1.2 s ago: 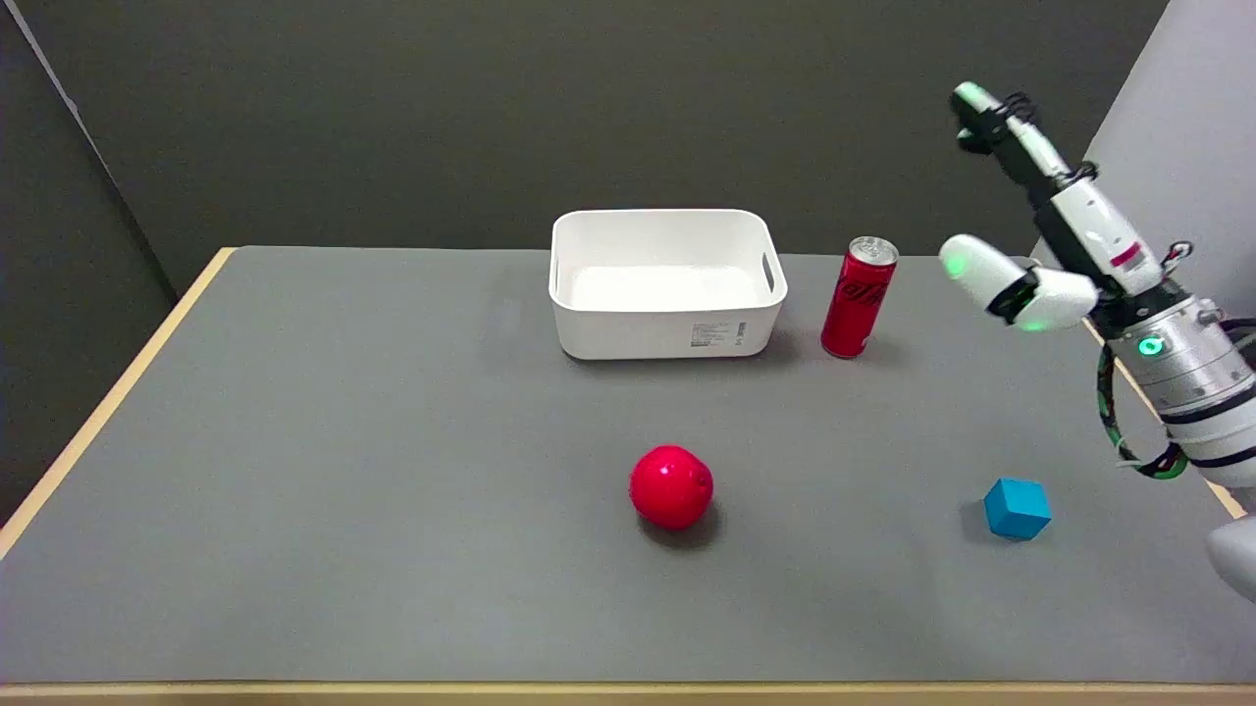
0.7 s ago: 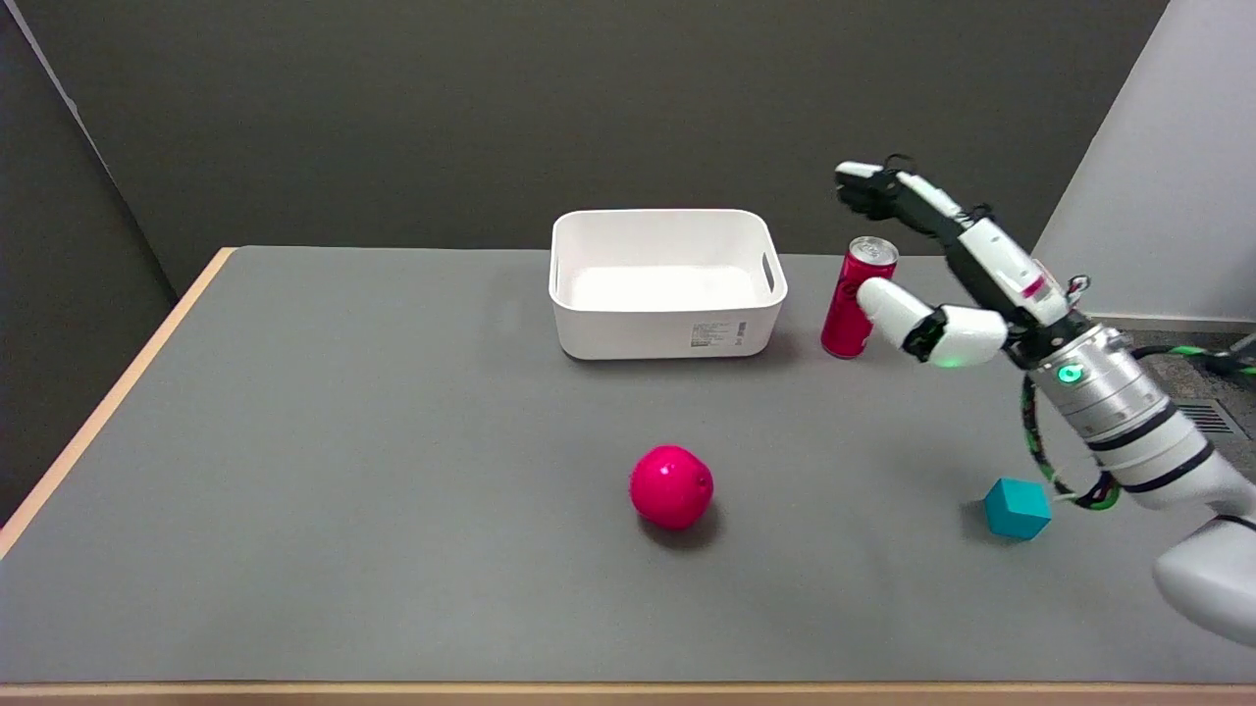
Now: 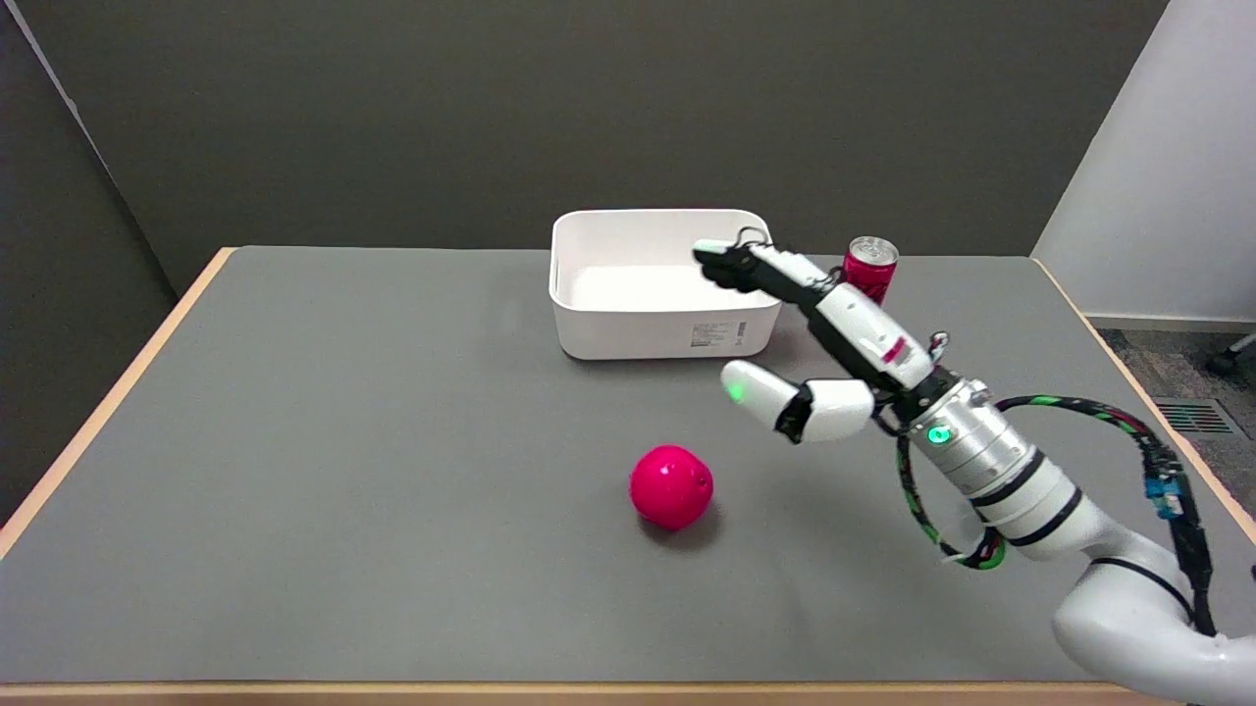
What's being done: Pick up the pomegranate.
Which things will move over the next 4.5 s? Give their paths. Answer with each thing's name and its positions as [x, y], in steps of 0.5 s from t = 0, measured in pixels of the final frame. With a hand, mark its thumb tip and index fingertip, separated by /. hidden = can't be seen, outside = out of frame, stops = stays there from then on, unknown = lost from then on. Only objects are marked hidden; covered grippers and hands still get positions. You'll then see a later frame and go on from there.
five-fingered robot hand: [728, 373]/[697, 247] [723, 404]/[692, 291] [716, 439]/[686, 336] [707, 484]/[670, 383] [695, 508]/[653, 403] [679, 515]/[634, 406] [670, 526]/[624, 415] [673, 535]/[629, 431] [678, 529]/[635, 440] [676, 542]/[652, 440]

